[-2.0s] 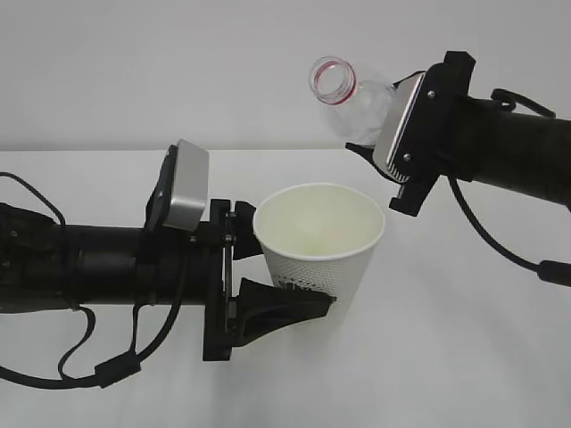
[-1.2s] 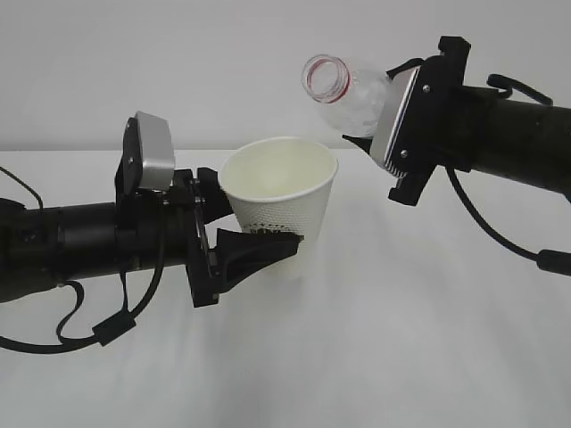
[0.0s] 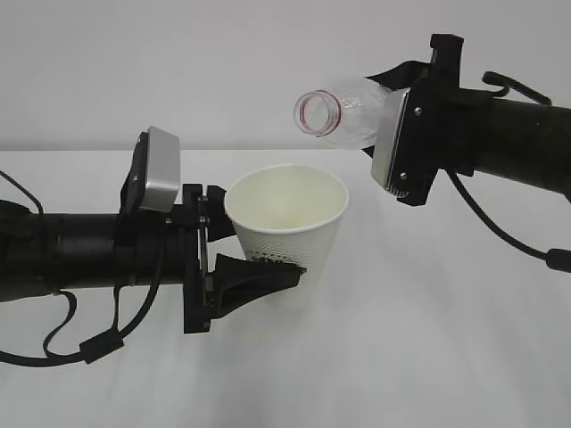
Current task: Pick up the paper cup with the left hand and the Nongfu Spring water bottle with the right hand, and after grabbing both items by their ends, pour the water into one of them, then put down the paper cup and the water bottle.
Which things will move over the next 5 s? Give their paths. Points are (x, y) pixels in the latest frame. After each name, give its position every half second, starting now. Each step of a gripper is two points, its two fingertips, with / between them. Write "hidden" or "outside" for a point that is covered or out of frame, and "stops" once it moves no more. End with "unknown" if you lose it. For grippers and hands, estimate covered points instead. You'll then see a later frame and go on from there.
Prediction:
clear plastic water bottle: (364, 111) (363, 115) (364, 115) (364, 109) (362, 98) (363, 93) (363, 95) stops
robot's right gripper: (352, 132)/(361, 86) (354, 132)/(360, 86) (356, 131)/(360, 85) (356, 116)/(361, 69) (355, 104)/(360, 57) (359, 100)/(363, 53) stops

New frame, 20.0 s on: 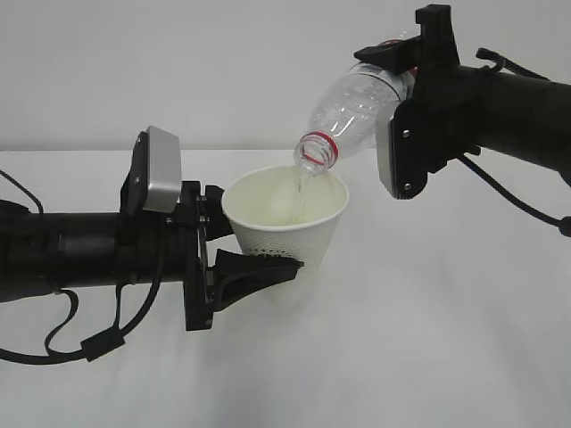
white paper cup: (285, 227) (285, 228) (286, 232) (286, 237) stops
clear plastic water bottle: (363, 101) (363, 101) (363, 100) (363, 100) (363, 99) (363, 99) (363, 99) (364, 98) (364, 98) (364, 91) (364, 85)

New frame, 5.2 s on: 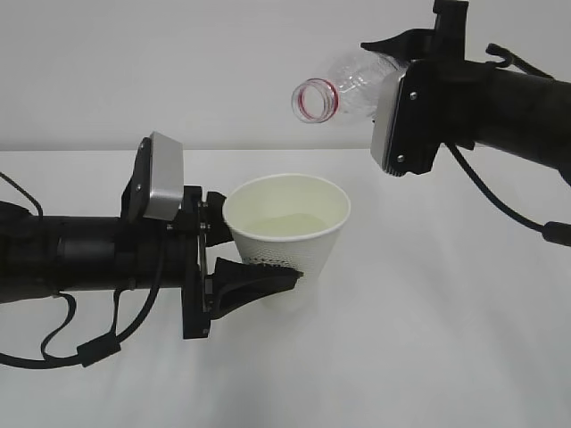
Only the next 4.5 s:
clear plastic water bottle: (364, 82) (367, 69) (377, 52) (384, 45) (392, 39) (396, 37) (400, 41) (403, 60) (409, 70) (414, 76)
robot's right gripper: (360, 98)/(368, 51) (358, 97)/(373, 51) (360, 90)/(383, 48) (363, 84)/(391, 46) (362, 82)/(392, 47) (361, 79)/(394, 51) (360, 75)/(394, 55) (365, 95)/(399, 77) (372, 102)/(407, 87) (379, 106)/(414, 94)

